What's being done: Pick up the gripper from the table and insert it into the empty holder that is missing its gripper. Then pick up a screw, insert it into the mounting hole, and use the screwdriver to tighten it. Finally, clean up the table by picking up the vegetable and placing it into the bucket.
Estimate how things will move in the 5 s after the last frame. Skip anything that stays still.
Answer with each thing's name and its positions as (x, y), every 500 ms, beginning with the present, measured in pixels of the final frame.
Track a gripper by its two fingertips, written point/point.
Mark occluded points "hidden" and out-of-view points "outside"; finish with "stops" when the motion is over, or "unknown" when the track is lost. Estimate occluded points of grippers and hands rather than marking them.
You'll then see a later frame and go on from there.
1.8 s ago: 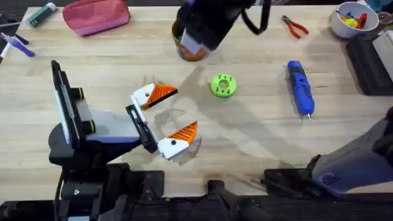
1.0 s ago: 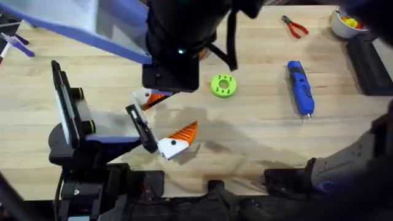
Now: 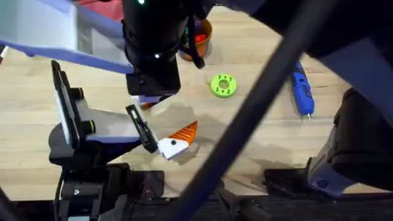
right gripper: (153, 88)/(155, 86) (150, 89)/(152, 87) (150, 89)/(152, 88) (150, 90)/(152, 88) (149, 91)/(151, 89) (149, 92)/(150, 90) stops

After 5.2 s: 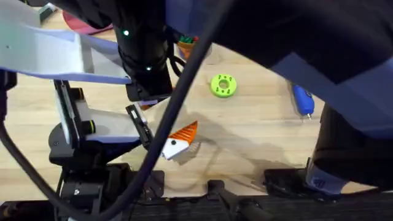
small black screw: hidden hidden hidden hidden hidden (147, 95) (147, 95) (147, 95) (147, 95) (147, 95) (153, 104)
left gripper: (177, 91)/(197, 121) (178, 91)/(198, 121) (178, 91)/(198, 121) (178, 91)/(198, 121) (178, 91)/(197, 121) (178, 91)/(197, 121) (177, 91)/(197, 121) (177, 91)/(197, 121) (177, 91)/(197, 121) (177, 91)/(197, 121) (183, 99)/(191, 112)
right gripper: (147, 95)/(149, 93) (147, 96)/(149, 93) (147, 96)/(149, 92) (170, 89)/(182, 82) (199, 81)/(224, 70) (228, 72)/(265, 58) (280, 67)/(321, 66) (296, 77)/(336, 81) (293, 81)/(332, 85) stops

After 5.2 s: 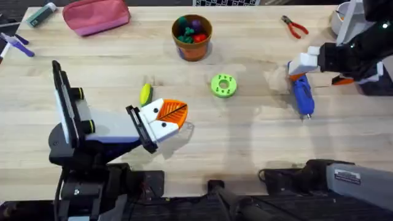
blue electric screwdriver: (301, 89) (301, 89) (301, 89) (301, 89) (301, 89) (301, 89) (301, 89) (301, 89) (301, 89) (301, 89) (313, 52)
right gripper: (293, 81)/(332, 85) (292, 78)/(331, 81) (289, 77)/(325, 78) (284, 81)/(317, 79) (282, 83)/(313, 81) (282, 82)/(312, 80) (283, 83)/(311, 81) (285, 84)/(310, 83) (289, 84)/(309, 84) (290, 85)/(309, 85) (303, 46)/(323, 49)

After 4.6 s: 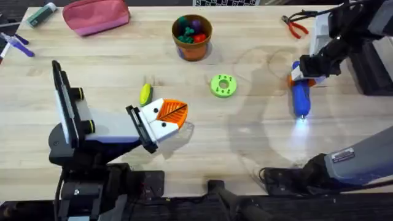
blue electric screwdriver: (301, 90) (316, 43) (278, 29) (240, 15) (203, 1) (194, 13) (165, 34) (149, 44) (139, 51) (130, 56) (130, 56)
right gripper: (290, 85)/(309, 85) (306, 37)/(326, 40) outside outside outside (177, 0)/(187, 0) (149, 16)/(157, 7) (137, 37)/(143, 24) (130, 60)/(135, 44) (125, 77)/(128, 60) (126, 77)/(128, 60)

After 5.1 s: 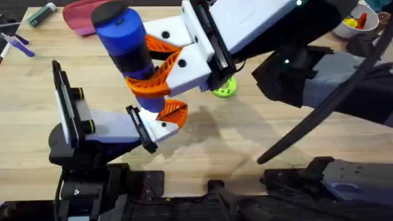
blue electric screwdriver: (130, 56) (125, 62) (124, 60) (123, 58) (123, 56) (123, 56) (121, 55) (119, 52) (118, 45) (135, 20) (208, 15)
right gripper: (126, 77)/(128, 60) (122, 85)/(124, 66) (120, 82)/(123, 64) (119, 79)/(122, 61) (119, 77)/(121, 60) (119, 77)/(121, 60) (117, 75)/(119, 57) (115, 72)/(117, 55) (107, 56)/(111, 42) (82, 1)/(93, 0) outside

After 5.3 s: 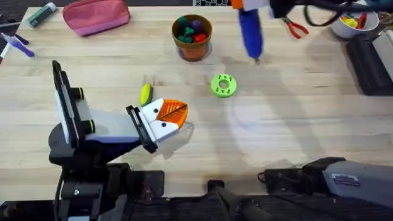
blue electric screwdriver: (248, 18) (280, 48) (282, 59) (276, 66) (271, 69) stops
small black screw: (156, 110) (156, 110) (156, 110) (156, 110) (156, 110) (156, 110) (156, 110) (153, 104) (148, 96) (113, 89) (88, 84)
left gripper: (186, 104)/(187, 106) (186, 104)/(187, 106) (186, 104)/(187, 106) (186, 104)/(187, 106) (186, 104)/(187, 106) (186, 104)/(187, 106) (186, 104)/(187, 106) (183, 99)/(191, 112) (179, 93)/(196, 120) (146, 80)/(176, 98) (122, 71)/(160, 80)
right gripper: (234, 5)/(247, 0) (262, 55)/(273, 31) (267, 67)/(272, 52) (265, 75)/(269, 57) (261, 84)/(269, 50) (264, 62)/(284, 41) (267, 41)/(298, 32) (267, 53)/(295, 45) (266, 72)/(289, 64) stops

